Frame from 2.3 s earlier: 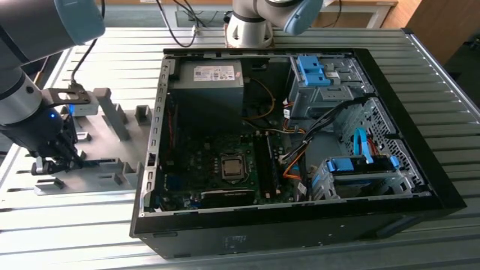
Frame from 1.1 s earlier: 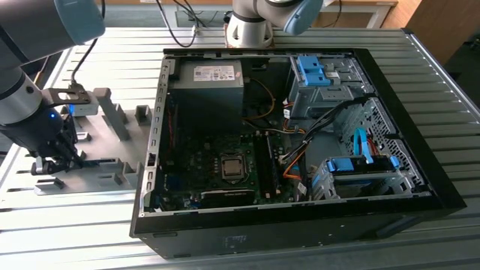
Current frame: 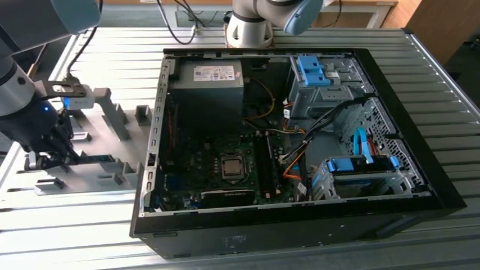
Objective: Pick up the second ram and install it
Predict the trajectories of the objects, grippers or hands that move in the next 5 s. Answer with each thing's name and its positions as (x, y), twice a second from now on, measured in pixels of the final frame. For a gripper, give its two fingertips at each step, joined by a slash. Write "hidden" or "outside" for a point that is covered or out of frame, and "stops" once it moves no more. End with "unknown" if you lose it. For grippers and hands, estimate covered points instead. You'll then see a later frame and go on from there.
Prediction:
green RAM stick: (74, 160) (71, 158) (69, 156) (69, 155) (69, 155) (68, 155) (68, 155) (67, 154) (66, 153) stops
gripper: (75, 165)/(74, 167) (72, 162)/(71, 164) (70, 160)/(69, 162) (69, 160)/(69, 162) (69, 160)/(69, 162) (69, 160)/(69, 161) (69, 160)/(69, 161) (69, 159)/(68, 161) (68, 158)/(67, 160) stops

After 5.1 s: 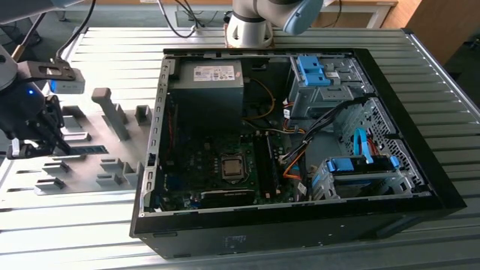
green RAM stick: (64, 151) (63, 151) (62, 149) (61, 148) (60, 147) (59, 146) (58, 145) (57, 144) (56, 142) stops
gripper: (66, 156)/(65, 158) (65, 155)/(64, 157) (64, 154)/(63, 156) (63, 153)/(62, 155) (61, 152)/(61, 154) (60, 151)/(59, 153) (59, 150)/(58, 152) (58, 149)/(57, 151) (57, 148)/(56, 150) stops

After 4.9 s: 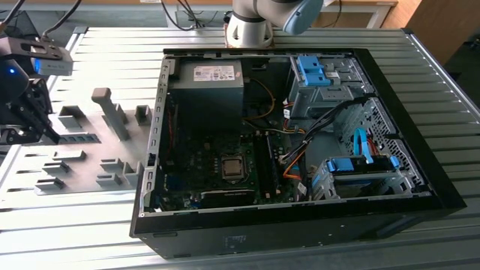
green RAM stick: (53, 140) (52, 139) (51, 138) (50, 137) (49, 135) (48, 135) (48, 134) stops
gripper: (55, 146)/(54, 148) (54, 145)/(53, 147) (53, 143)/(52, 145) (51, 142)/(50, 144) (50, 141)/(49, 143) (49, 140)/(48, 142) (48, 139)/(48, 141) stops

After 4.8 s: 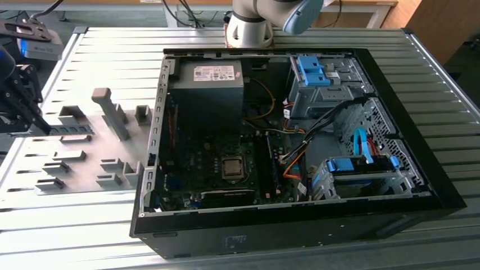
green RAM stick: (46, 131) (45, 131) (45, 130) (44, 130) (44, 129) (43, 128) (41, 126) (40, 124) stops
gripper: (46, 137)/(45, 139) (46, 136)/(45, 139) (45, 136)/(44, 138) (45, 136)/(44, 138) (44, 135)/(43, 137) (43, 134)/(42, 136) (42, 133)/(41, 135) (40, 131)/(39, 133) stops

